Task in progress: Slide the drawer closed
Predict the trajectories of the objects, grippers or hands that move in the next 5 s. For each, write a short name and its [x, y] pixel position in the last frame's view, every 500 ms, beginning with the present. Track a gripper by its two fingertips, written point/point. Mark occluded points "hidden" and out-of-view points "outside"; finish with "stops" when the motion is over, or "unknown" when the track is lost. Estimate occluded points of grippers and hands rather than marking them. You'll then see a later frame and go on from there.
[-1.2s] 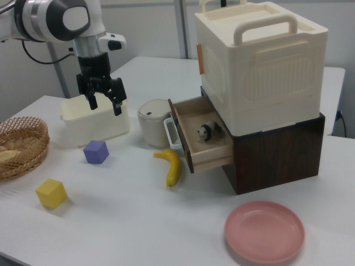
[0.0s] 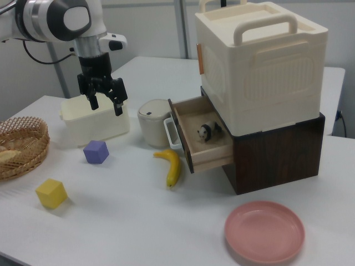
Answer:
wooden drawer with white handle: [204, 132] [204, 132] [204, 132] [204, 132] [204, 132] [204, 132] [208, 131] [221, 128] [234, 125] [245, 122] [247, 122]
gripper: [119, 114]/[97, 109] [119, 115]/[98, 109] [113, 120]/[104, 109] [112, 130]/[110, 117] [126, 152]/[123, 139] [151, 143]/[147, 128] [167, 141]/[163, 125] [183, 138]/[178, 121] [206, 134]/[200, 117] [211, 132]/[203, 115] [201, 121]/[190, 107]

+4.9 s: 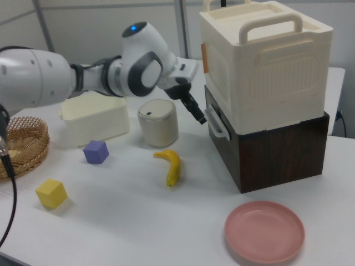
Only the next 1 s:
gripper: [204, 122]/[194, 107] [160, 125]/[147, 116] [141, 122]/[121, 117]

